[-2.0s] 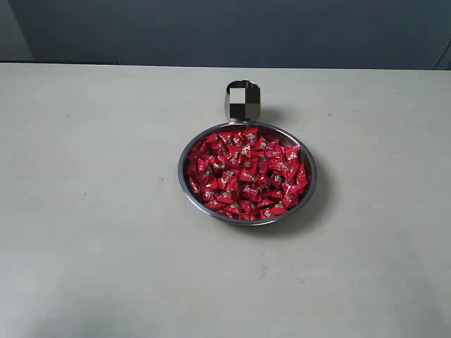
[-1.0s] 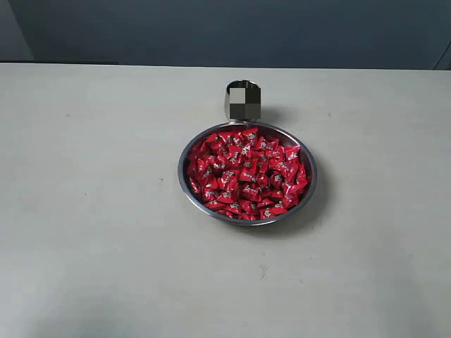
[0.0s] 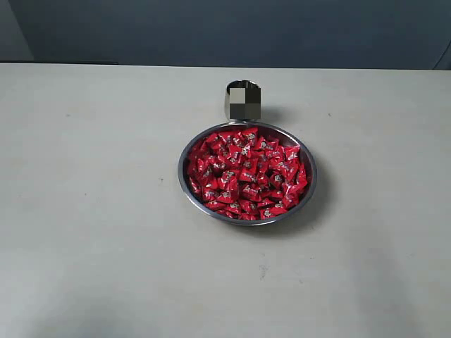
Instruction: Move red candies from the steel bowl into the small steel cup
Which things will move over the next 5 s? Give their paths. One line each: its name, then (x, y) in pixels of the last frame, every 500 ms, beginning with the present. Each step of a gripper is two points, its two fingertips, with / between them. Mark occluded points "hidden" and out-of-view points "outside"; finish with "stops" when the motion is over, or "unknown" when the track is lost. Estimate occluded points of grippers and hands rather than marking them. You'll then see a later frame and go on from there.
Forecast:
red wrapped candy: (245, 151) (245, 151) (245, 151) (245, 150) (242, 135) (237, 99) (241, 80) hidden hidden hidden hidden
robot's right gripper: outside (427, 107)/(427, 107) (243, 138)/(266, 132) (233, 148)/(254, 143) (244, 152)/(244, 152) (243, 110)/(244, 110) (248, 72)/(249, 72) (242, 80)/(253, 79) (262, 102)/(274, 98) (291, 148)/(302, 141) (259, 154)/(268, 146)

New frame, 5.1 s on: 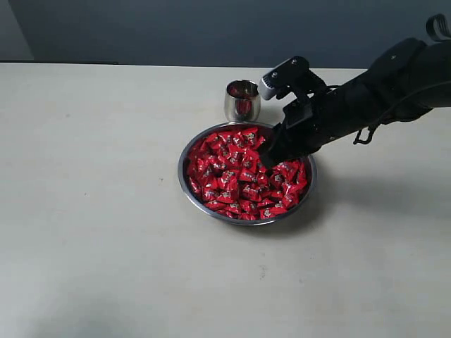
robot's right gripper: (258, 154)/(267, 146) (257, 164)/(265, 156) (257, 176)/(266, 167) (252, 184)/(266, 171) (253, 189)/(267, 175) (257, 191)/(268, 181) (256, 177)/(262, 171) (253, 174)/(259, 168) (257, 181)/(263, 176) (251, 185)/(261, 177) (256, 175)/(256, 175)

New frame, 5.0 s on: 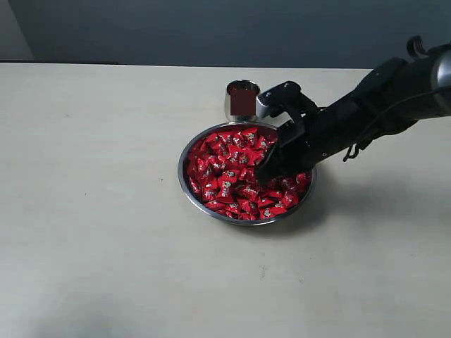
red wrapped candy: (259, 175) (259, 174) (245, 148) (244, 112) (244, 76) (242, 78) hidden hidden hidden hidden hidden
robot's right gripper: (256, 175)/(256, 175) (256, 173)/(256, 173) (240, 152)/(240, 152) (251, 101)/(251, 101) (253, 67)/(253, 66) (249, 82)/(249, 82) (275, 79)/(288, 75) (278, 156)/(291, 148) (277, 164)/(289, 152) (276, 173)/(291, 159) (277, 167)/(278, 165)

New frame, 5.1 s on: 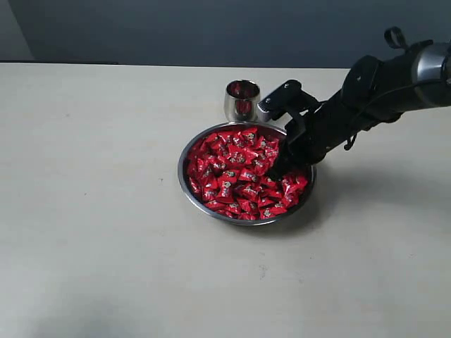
red wrapped candy: (273, 166) (260, 122) (247, 78) (244, 76) hidden hidden hidden hidden hidden hidden hidden
robot's right gripper: (277, 165)/(278, 165) (279, 118)/(279, 118) (254, 75)/(254, 75) (243, 86)/(245, 84) (250, 66)/(250, 66) (286, 113)/(286, 113) (306, 146)/(306, 146) (292, 150)/(292, 150) (264, 154)/(264, 154) (250, 152)/(260, 144) (240, 158)/(254, 148)

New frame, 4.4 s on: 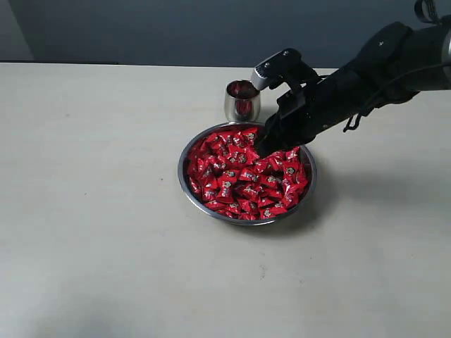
red wrapped candy: (247, 158) (247, 159) (247, 159) (246, 157) (242, 133) (244, 82) (241, 73) (244, 86) (249, 95) stops
robot's right gripper: (257, 146)/(260, 143) (240, 157)/(254, 147) (237, 158)/(251, 149) (244, 157)/(245, 157) (239, 135)/(240, 135) (242, 70)/(243, 70) (239, 68)/(240, 68) (242, 83)/(244, 83) (231, 76)/(248, 69) (273, 118)/(291, 109) (276, 157)/(291, 143)

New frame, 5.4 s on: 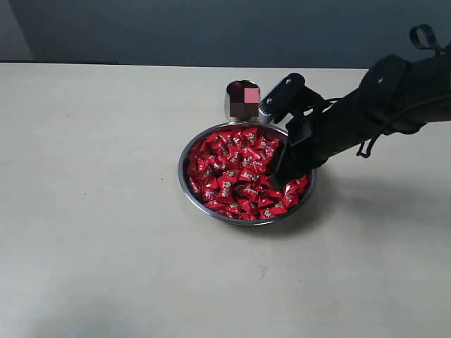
red wrapped candy: (226, 187) (226, 187) (226, 187) (226, 188) (226, 189) (224, 190) (225, 184) (232, 114) (246, 77) (241, 91) (242, 92)
robot's right gripper: (268, 170)/(281, 154) (264, 168)/(278, 152) (260, 169)/(275, 157) (221, 167)/(239, 152) (219, 185)/(241, 172) (211, 189)/(231, 178) (222, 178)/(222, 178) (227, 101)/(227, 101) (246, 65)/(246, 64) (239, 80)/(239, 80) (232, 73)/(249, 65)

